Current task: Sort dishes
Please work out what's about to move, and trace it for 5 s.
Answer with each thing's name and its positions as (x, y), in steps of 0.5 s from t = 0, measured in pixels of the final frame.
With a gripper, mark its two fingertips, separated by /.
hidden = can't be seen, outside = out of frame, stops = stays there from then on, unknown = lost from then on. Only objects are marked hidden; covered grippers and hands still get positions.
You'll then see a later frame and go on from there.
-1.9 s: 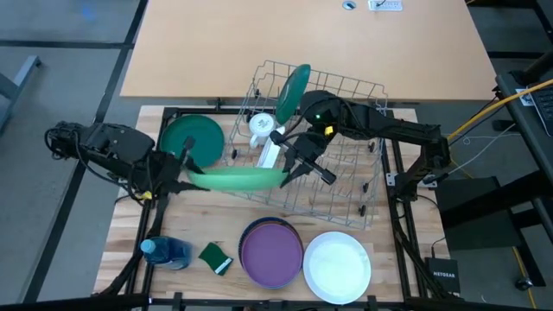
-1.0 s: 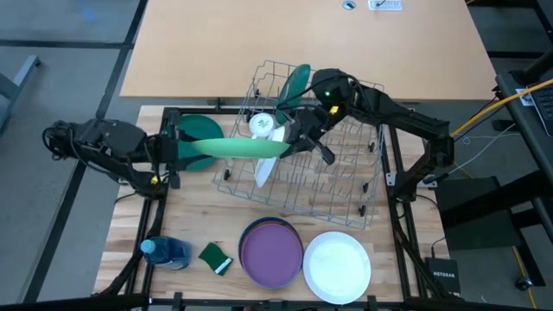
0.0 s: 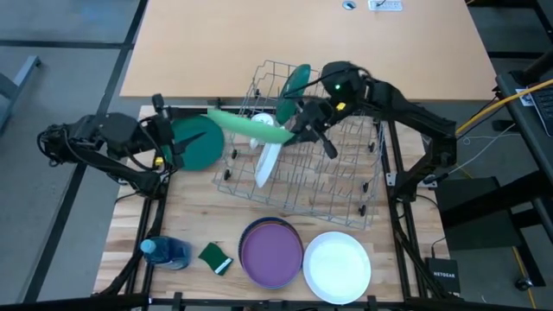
light green plate: (251, 127) (294, 95) (337, 81) (354, 83) (358, 84) (349, 88) (334, 86) (325, 86) (321, 91) (318, 100) (318, 101)
robot's left gripper: (199, 114)/(205, 130) (197, 119)/(203, 135) (197, 123)/(202, 138) (199, 127)/(205, 142) (208, 132)/(213, 147) stops
robot's right gripper: (283, 144)/(283, 144) (311, 113)/(311, 112) (346, 109)/(346, 109) (370, 107)/(370, 107) (356, 102)/(357, 102) (349, 101)/(349, 101) (336, 94)/(336, 94) (326, 91)/(326, 91) (323, 94)/(323, 94) (317, 102)/(317, 102) (316, 103)/(319, 102)

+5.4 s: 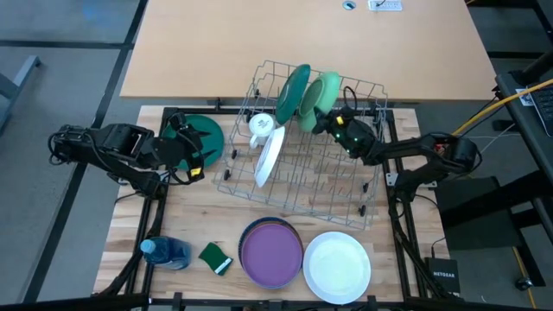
robot's left gripper: (211, 134)/(216, 148) (211, 134)/(216, 148) (210, 134)/(215, 148) (203, 137)/(210, 150) (205, 142)/(212, 155) (199, 152)/(205, 164) (193, 161)/(197, 173) (191, 163)/(195, 174) (195, 156)/(203, 165) (188, 161)/(196, 169) (186, 165)/(193, 172)
robot's right gripper: (315, 107)/(321, 106) (319, 109)/(325, 107) (318, 122)/(322, 118) (325, 133)/(328, 128) (329, 143)/(332, 138) (327, 148)/(330, 143) (328, 153)/(331, 147) stops

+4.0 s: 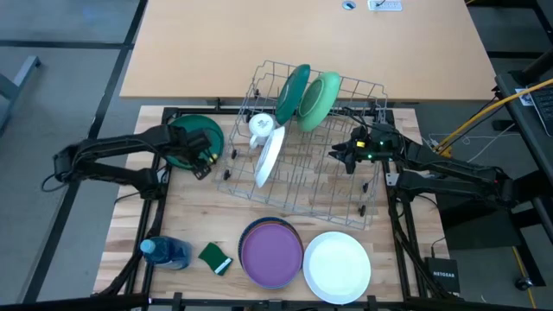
dark green plate: (192, 142) (192, 142) (192, 142) (191, 142) (185, 143) (179, 144) (180, 139) (184, 132) (188, 124) (214, 103) (240, 79)
robot's left gripper: (195, 156)/(203, 165) (188, 161)/(196, 169) (186, 165)/(193, 172) (196, 160)/(203, 168) (194, 167)/(201, 174) (197, 168)/(197, 169) (191, 163)/(191, 163) (192, 151)/(192, 151) (194, 142)/(194, 142) (203, 127)/(203, 127) (229, 120)/(229, 120)
robot's right gripper: (329, 153)/(332, 148) (329, 152)/(332, 147) (329, 152)/(332, 147) (329, 152)/(332, 147) (329, 152)/(332, 147) (329, 152)/(332, 147) (329, 152)/(332, 147) (329, 154)/(332, 148) (326, 146)/(327, 139) (328, 142)/(328, 133) (332, 126)/(334, 118)

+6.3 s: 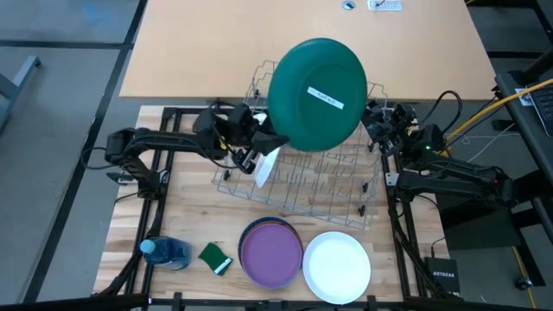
dark green plate: (317, 95) (320, 99) (326, 102) (334, 101) (345, 94) (368, 79) (384, 79) (381, 89) (372, 100) (358, 97) (346, 102)
robot's left gripper: (288, 137)/(288, 137) (293, 140)/(293, 140) (300, 144)/(300, 144) (306, 139)/(306, 139) (307, 126)/(306, 131) (305, 108)/(304, 117) (301, 104)/(299, 112) (299, 100)/(298, 108) stops
robot's right gripper: (363, 115)/(359, 107) (363, 120)/(358, 111) (368, 131)/(361, 122) (370, 131)/(365, 122) (376, 127)/(375, 124) (390, 118)/(389, 116) (390, 112)/(390, 110) (382, 110)/(383, 109) (366, 112)/(367, 111) (353, 108)/(354, 108) (340, 111)/(341, 110)

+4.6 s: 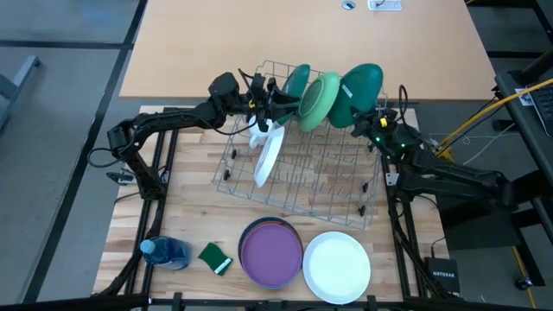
dark green plate: (355, 96) (344, 104) stops
robot's left gripper: (299, 100)/(298, 107) (299, 100)/(298, 107) (299, 102)/(298, 110) (299, 102)/(298, 110) (299, 102)/(298, 110) (299, 102)/(298, 110) (298, 99)/(296, 108) (292, 104)/(290, 113) (290, 115)/(289, 123) (291, 118)/(289, 127) (292, 120)/(290, 129)
robot's right gripper: (350, 106)/(351, 106) (338, 112)/(338, 112) (333, 116)/(334, 115) (330, 117)/(335, 116) (337, 127)/(343, 125) (349, 131)/(355, 128) (363, 140)/(369, 138) (359, 161)/(361, 156) (361, 167)/(359, 163) (352, 157)/(351, 153) (338, 182)/(335, 176)

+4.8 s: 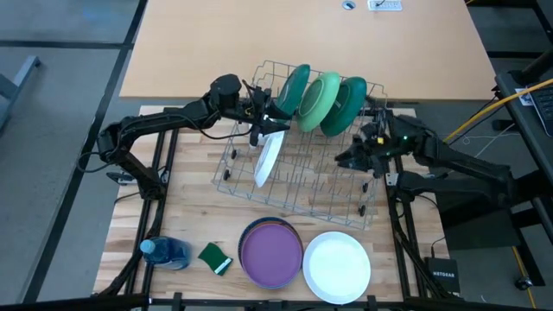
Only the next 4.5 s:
robot's left gripper: (292, 120)/(290, 128) (292, 125)/(290, 134) (295, 145)/(291, 154) (296, 164)/(291, 174) (291, 203)/(284, 212) (285, 238)/(277, 248) (278, 253)/(270, 264) (282, 261)/(275, 270) (289, 264)/(282, 273) (289, 264)/(282, 273)
robot's right gripper: (338, 166)/(335, 161) (340, 205)/(338, 199) (341, 254)/(342, 248) (365, 276)/(370, 270) (375, 268)/(382, 264) (369, 260)/(376, 256) (363, 261)/(370, 257) (359, 266)/(365, 263) (354, 267)/(359, 265) (351, 261)/(351, 261)

